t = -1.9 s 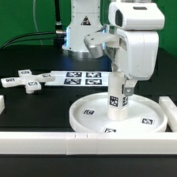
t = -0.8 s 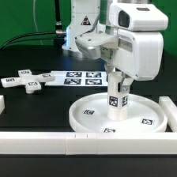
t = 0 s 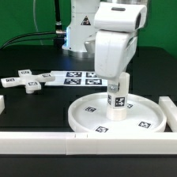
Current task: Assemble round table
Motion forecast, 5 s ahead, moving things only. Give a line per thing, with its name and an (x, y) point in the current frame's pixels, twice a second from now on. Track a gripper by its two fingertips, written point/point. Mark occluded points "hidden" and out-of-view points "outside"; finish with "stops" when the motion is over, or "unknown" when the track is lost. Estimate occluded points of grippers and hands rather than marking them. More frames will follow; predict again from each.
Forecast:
gripper: (114, 91)/(118, 84) (111, 89)/(125, 84) (109, 87)/(127, 85) (109, 85)/(129, 87) (109, 82)/(133, 84) (102, 70)/(133, 70) (85, 64)/(115, 61) (68, 61)/(98, 58) (44, 65)/(72, 64) (34, 68)/(62, 67) (28, 68)/(56, 67)

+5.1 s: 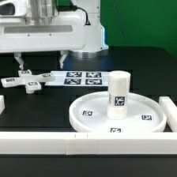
gripper: (27, 70)/(55, 69) (23, 71)/(51, 69) (23, 74)/(50, 70) (23, 75)/(49, 70) (25, 74)/(50, 69) (26, 75)/(46, 69) (26, 76)/(41, 68) (24, 76)/(37, 68) (22, 77)/(34, 69) (22, 83)/(35, 74) (22, 85)/(34, 75)

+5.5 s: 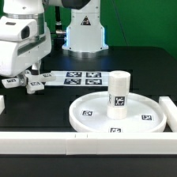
white cross-shaped table base: (29, 81) (46, 74) (63, 67) (83, 60) (95, 58) (108, 55) (118, 55) (120, 62) (118, 67) (118, 71) (118, 71)
gripper: (24, 84)/(32, 77) (27, 82)/(36, 76) (56, 68)/(67, 63) (73, 62)/(84, 57) (91, 55)/(102, 51) (110, 51)/(121, 47) (113, 55)/(123, 50) (114, 61)/(124, 56) (113, 68)/(123, 62) (113, 71)/(123, 65) (113, 71)/(123, 65)

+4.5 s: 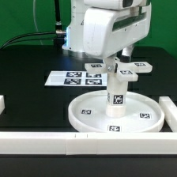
gripper: (113, 71)/(123, 65) (113, 71)/(123, 65) (112, 71)/(124, 65) (110, 70)/(131, 68) (110, 69)/(133, 70) (111, 69)/(131, 71) (114, 68)/(126, 73) (118, 68)/(120, 74) (119, 67)/(119, 74) (120, 53)/(125, 61) (115, 56)/(135, 61)

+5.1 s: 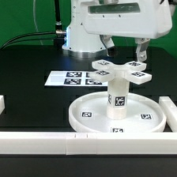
white cross-shaped table base: (120, 72) (120, 72) (120, 72) (120, 72) (120, 72) (120, 72) (120, 72) (120, 73) (119, 72) (117, 71) (117, 71)
gripper: (115, 56)/(137, 60) (110, 58)/(142, 58) (113, 58)/(148, 54) (112, 61)/(143, 54) (115, 63)/(136, 55) (119, 65)/(125, 57) (119, 66)/(117, 58) (119, 75)/(117, 66) (118, 76)/(116, 68) (116, 75)/(117, 69) (109, 74)/(124, 69)

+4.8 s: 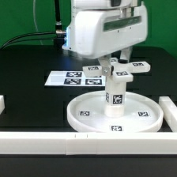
gripper: (110, 74)/(121, 69) (108, 73)/(126, 70) (106, 71)/(129, 70) (106, 70)/(128, 70) (111, 68)/(125, 71) (114, 68)/(122, 71) (115, 53)/(130, 56) (113, 55)/(139, 57) (110, 59)/(144, 58) (109, 61)/(141, 56) (109, 63)/(136, 56)

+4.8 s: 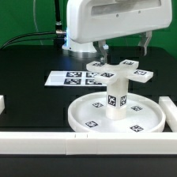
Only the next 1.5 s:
gripper: (109, 62)/(138, 56) (113, 64)/(130, 56) (115, 64)/(122, 56) (123, 66)/(117, 57)

